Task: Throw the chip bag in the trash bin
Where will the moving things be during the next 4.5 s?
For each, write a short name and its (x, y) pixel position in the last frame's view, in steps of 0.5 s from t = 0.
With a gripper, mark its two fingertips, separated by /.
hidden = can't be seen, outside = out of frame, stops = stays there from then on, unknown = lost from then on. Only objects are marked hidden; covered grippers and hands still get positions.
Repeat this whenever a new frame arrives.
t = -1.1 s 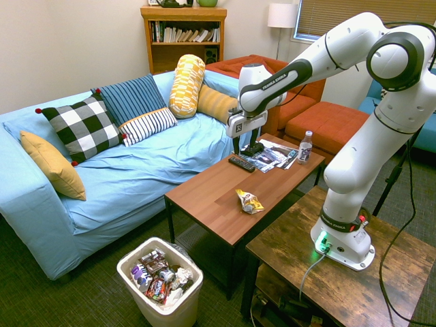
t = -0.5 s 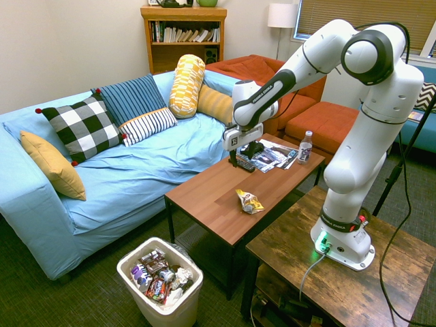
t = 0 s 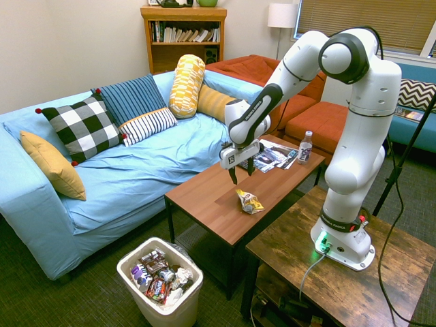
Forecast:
yellow chip bag: (250, 202) (250, 202) (249, 203) (246, 203) (242, 200) (224, 196) (194, 206) (169, 234) (156, 255) (155, 257)
robot gripper: (236, 184)/(250, 176) (237, 199)/(251, 189) (238, 206)/(251, 197) (237, 205)/(247, 198) (235, 198)/(241, 194) (218, 191)/(221, 189) (187, 199)/(190, 197) (162, 227)/(165, 224) (150, 246)/(154, 243) (147, 249)/(155, 243)

